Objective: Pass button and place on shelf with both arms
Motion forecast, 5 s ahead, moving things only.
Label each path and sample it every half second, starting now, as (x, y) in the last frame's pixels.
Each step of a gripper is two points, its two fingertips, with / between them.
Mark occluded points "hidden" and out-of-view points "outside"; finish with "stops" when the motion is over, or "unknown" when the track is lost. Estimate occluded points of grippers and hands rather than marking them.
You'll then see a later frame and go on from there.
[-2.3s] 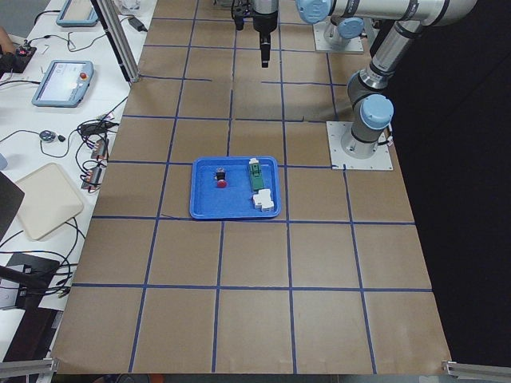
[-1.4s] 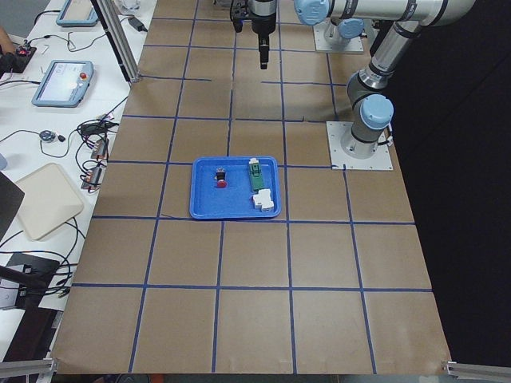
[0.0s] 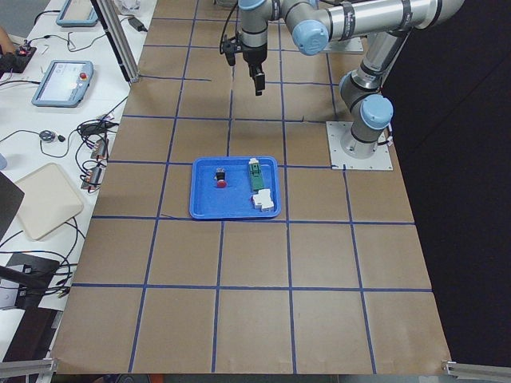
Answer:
robot's left gripper: (260, 93)/(254, 76) (255, 134)/(238, 119) (246, 155)/(223, 144) (231, 164)/(206, 160) (231, 174)/(207, 173) (231, 177)/(208, 178) (233, 181)/(211, 181) (237, 186)/(215, 186) (236, 184)/(214, 185) (236, 183)/(214, 184) (231, 182)/(218, 183)

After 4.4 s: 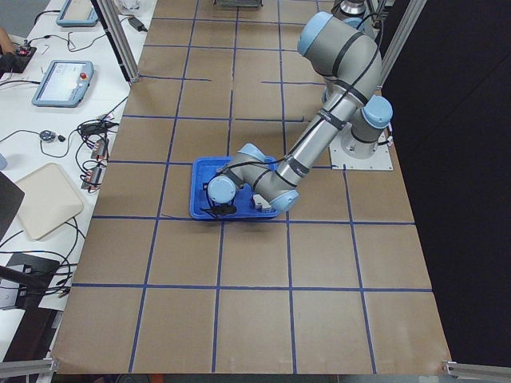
robot's left gripper: (236, 183)/(214, 184) (233, 182)/(216, 183) (231, 180)/(222, 180) (228, 170)/(218, 169) (222, 129)/(212, 126) (225, 72)/(216, 71) (235, 39)/(226, 38) (238, 26)/(229, 26) (242, 19)/(233, 19) stops
robot's right gripper: outside outside outside outside outside outside outside outside outside outside (252, 2)/(232, 4)

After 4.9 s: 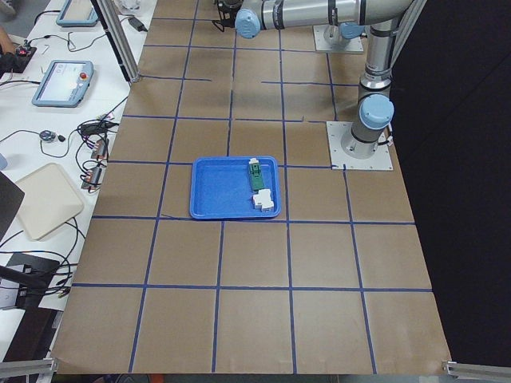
robot's left gripper: (244, 17)/(235, 16) (244, 16)/(235, 15) (244, 15)/(235, 15) (244, 15)/(235, 14) (244, 14)/(235, 13) (244, 12)/(235, 12) (244, 11)/(235, 11) (245, 10)/(231, 9) (246, 13)/(225, 9) (230, 55)/(212, 43) (236, 81)/(228, 65)
robot's right gripper: (252, 1)/(232, 3) (251, 5)/(231, 7) (251, 7)/(232, 9) (248, 9)/(236, 11) (247, 9)/(238, 10) (247, 9)/(237, 10) (246, 8)/(237, 9) (246, 8)/(237, 8) (245, 6)/(236, 7) outside outside

